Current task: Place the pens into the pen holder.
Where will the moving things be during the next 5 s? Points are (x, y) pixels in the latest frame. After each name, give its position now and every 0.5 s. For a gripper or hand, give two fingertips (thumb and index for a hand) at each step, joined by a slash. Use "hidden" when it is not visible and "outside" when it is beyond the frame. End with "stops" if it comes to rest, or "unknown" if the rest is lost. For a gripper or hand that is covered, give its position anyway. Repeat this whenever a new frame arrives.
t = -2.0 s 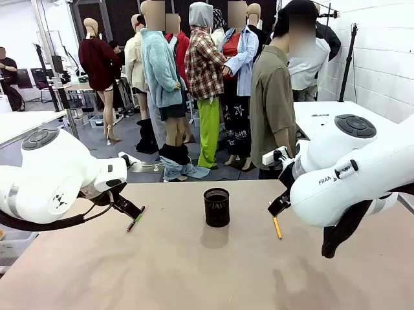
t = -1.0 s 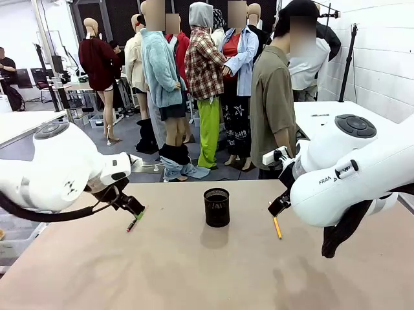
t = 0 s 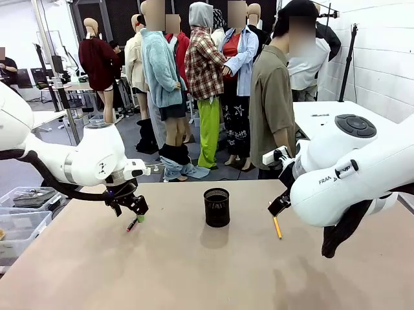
black pen with pink end: (136, 219) (136, 219) (136, 219) (133, 218) (144, 210) (164, 197) (184, 185) (190, 179) (199, 174) (213, 172) (218, 183)
hand on the left: outside (307, 138)/(310, 142) (334, 119)/(339, 120) (329, 129)/(335, 130) (330, 128)/(336, 129) (324, 112)/(328, 114) (318, 97)/(321, 99) (315, 91)/(317, 93) stops
hand on the right: outside outside outside outside outside outside (306, 118)/(312, 116) (318, 120)/(324, 119) (321, 122)/(326, 121) (321, 124)/(328, 122) (319, 114)/(326, 113)
robot's left gripper: (141, 221)/(120, 215) (142, 223)/(123, 217) (138, 222)/(129, 218) (134, 221)/(132, 220) (145, 212)/(143, 211) (172, 180)/(172, 180) (185, 184)/(185, 183) (189, 183)/(189, 182) (199, 179)/(200, 178) (215, 178)/(216, 176) (220, 180)/(221, 179)

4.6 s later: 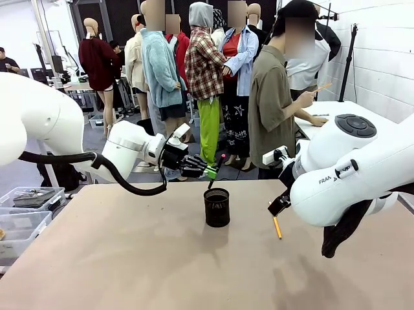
black pen with pink end: (216, 172) (219, 185) (221, 199) (219, 207) stops
yellow pencil: (319, 90) (319, 92) (318, 93) (316, 94) (316, 95) (316, 95) (316, 95) (311, 97) (305, 103) (283, 110) (249, 120)
black pen with blue end: hidden hidden (313, 96) (314, 96) (318, 95) (318, 96) (317, 96) (313, 98) (307, 103) (285, 109) (252, 119)
slim pen with pale pink end: hidden hidden (320, 115) (320, 115) (320, 115) (319, 114) (314, 108) (308, 100) (303, 105) (282, 111) (249, 121)
hand on the left: (313, 92)/(316, 94) (313, 94)/(316, 96) (314, 96)/(316, 98) (313, 98)/(315, 100) (314, 98)/(317, 101) (314, 98)/(316, 101) (312, 98)/(315, 101) (310, 98)/(312, 100) (302, 105)/(305, 108) (282, 110)/(283, 114) (246, 119)/(248, 124)
hand on the right: (322, 125)/(328, 123) (319, 111)/(325, 110) (316, 97)/(322, 97) (314, 98)/(320, 98) (317, 111)/(323, 110) (314, 111)/(320, 110) (312, 110)/(317, 108) (306, 98)/(310, 101) (301, 103)/(305, 107) (284, 107)/(286, 112) (250, 117)/(248, 125)
robot's left gripper: (216, 177)/(217, 175) (221, 182)/(222, 181) (221, 186)/(223, 183) (212, 181)/(215, 174) (173, 169)/(162, 162) (114, 187)/(94, 183) (114, 169)/(90, 167) stops
robot's right gripper: (294, 199)/(273, 213) (294, 199)/(273, 213) (294, 199)/(273, 213) (294, 199)/(273, 213) (294, 199)/(273, 213) (294, 199)/(273, 213) (294, 199)/(273, 213) (311, 196)/(289, 209) (342, 199)/(316, 209) (342, 209)/(317, 215) (343, 211)/(318, 215)

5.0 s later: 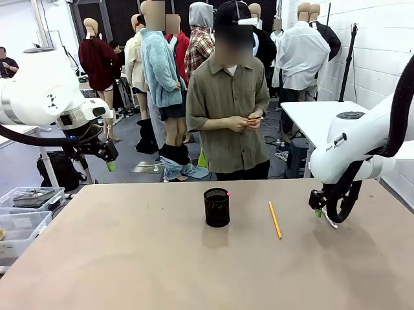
white and grey pen: (327, 216) (325, 214) (322, 213) (320, 211) (296, 192) (277, 187) (266, 180) (286, 176) (334, 172) (358, 172) (330, 164)
yellow pencil: (249, 120) (244, 128) (238, 136) (233, 144) (235, 146) (236, 148) (234, 149) (226, 158) (219, 180) (223, 188) (223, 190)
black pen with blue end: (252, 119) (247, 127) (241, 135) (236, 143) (237, 145) (238, 147) (236, 150) (228, 160) (220, 185) (221, 201) (221, 203)
slim pen with pale pink end: (249, 121) (244, 129) (239, 136) (234, 144) (235, 146) (236, 148) (234, 151) (225, 162) (216, 187) (213, 203) (213, 205)
hand on the left: (246, 119)/(248, 124) (240, 127)/(242, 132) (234, 134)/(235, 140) (228, 141)/(228, 149) (229, 144)/(230, 152) (230, 146)/(231, 154) (230, 150)/(232, 159) (225, 153)/(224, 164) (224, 158)/(217, 167) (223, 155)/(222, 163) (224, 160)/(222, 166)
hand on the right: (250, 117)/(248, 125) (244, 125)/(242, 132) (238, 132)/(236, 139) (233, 140)/(230, 146) (234, 142)/(230, 148) (236, 143)/(232, 150) (235, 141)/(231, 148) (221, 142)/(222, 149) (210, 164)/(213, 170) (221, 156)/(223, 162) (243, 169)/(248, 175)
robot's right gripper: (343, 211)/(318, 215) (336, 214)/(321, 216) (330, 214)/(327, 214) (320, 212)/(317, 212) (285, 182)/(284, 183) (270, 186)/(270, 188) (262, 181)/(262, 183) (285, 177)/(285, 178) (336, 171)/(337, 173) (356, 173)/(356, 174) (327, 164)/(327, 166)

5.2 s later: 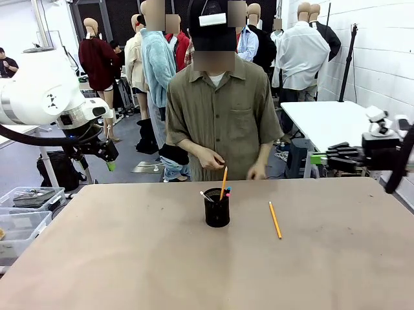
white and grey pen: (315, 158) (255, 146) (233, 158) (211, 170) (210, 180) (213, 204) stops
hand on the left: (224, 161)/(222, 167) (219, 163)/(217, 169) (220, 163)/(217, 170) (220, 163)/(217, 170) (210, 179)/(206, 187) (195, 186)/(191, 193) (199, 185)/(196, 193) (203, 184)/(200, 192) (207, 183)/(204, 191) stops
hand on the right: (249, 178)/(254, 184) outside outside outside outside outside outside outside outside (278, 180)/(281, 187) outside
robot's right gripper: (305, 156)/(306, 158) (252, 147)/(252, 148) (223, 153)/(223, 155) (209, 170)/(209, 172) (208, 179)/(208, 181) (208, 177)/(209, 182) (219, 165)/(221, 177) (266, 155)/(266, 170) (308, 165)/(291, 173) (314, 220)/(290, 224) (300, 185)/(274, 188)

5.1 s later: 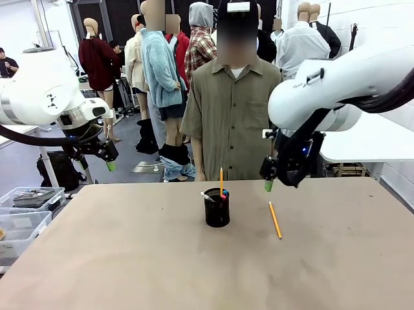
yellow pencil: (275, 220) (275, 220) (275, 220) (275, 220) (275, 220) (275, 220) (275, 220) (274, 219) (271, 206) (245, 180) (238, 171)
robot's right gripper: (295, 187)/(269, 189) (292, 206)/(266, 211) (288, 209)/(262, 214) (288, 213)/(263, 217) (286, 217)/(265, 220) (284, 220)/(267, 223) (279, 221)/(269, 223) (274, 221)/(272, 221) (270, 206)/(269, 206) (244, 181)/(242, 182) (240, 174)/(239, 175)

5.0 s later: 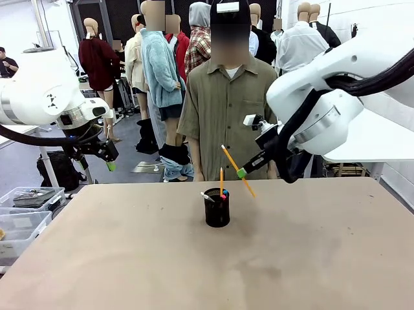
yellow pencil: (238, 171) (229, 159) (225, 154) (220, 156) (215, 159) (209, 162) (207, 166) (210, 183) (213, 200) stops
robot's right gripper: (240, 174)/(239, 175) (226, 159)/(225, 160) (226, 158)/(226, 159) (221, 165)/(221, 166) (218, 166)/(219, 167) (210, 167)/(211, 168) (207, 170)/(208, 171) (208, 170)/(210, 172) (209, 163)/(215, 170) (242, 151)/(247, 162) (285, 156)/(282, 160)

